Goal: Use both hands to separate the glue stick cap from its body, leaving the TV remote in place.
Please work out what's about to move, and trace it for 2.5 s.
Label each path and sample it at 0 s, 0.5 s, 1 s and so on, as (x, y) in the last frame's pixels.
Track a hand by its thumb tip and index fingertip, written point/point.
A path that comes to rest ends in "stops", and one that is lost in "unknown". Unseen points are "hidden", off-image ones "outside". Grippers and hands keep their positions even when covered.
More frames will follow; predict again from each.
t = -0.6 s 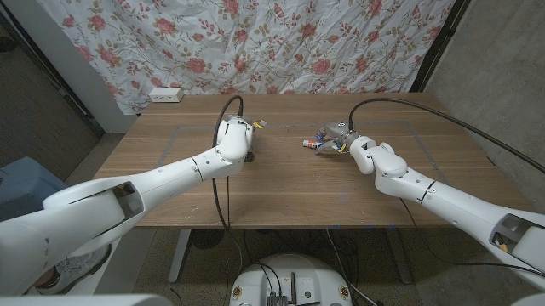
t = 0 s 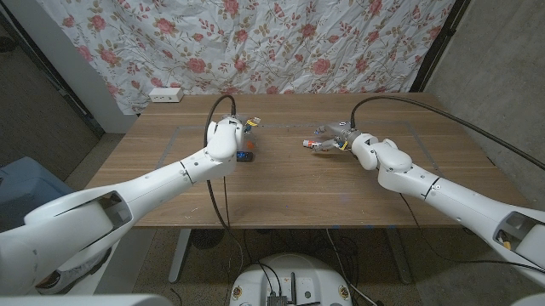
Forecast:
left hand: (251, 138)/(244, 128) (254, 134)/(245, 124) (256, 130)/(246, 120) (257, 126)/(246, 117) (253, 120)/(242, 114) (250, 116)/(239, 112)
right hand: (312, 148)/(314, 133) (310, 142)/(315, 128) (308, 137)/(315, 123) (310, 130)/(317, 118) (316, 122)/(323, 115) (321, 115)/(328, 112)

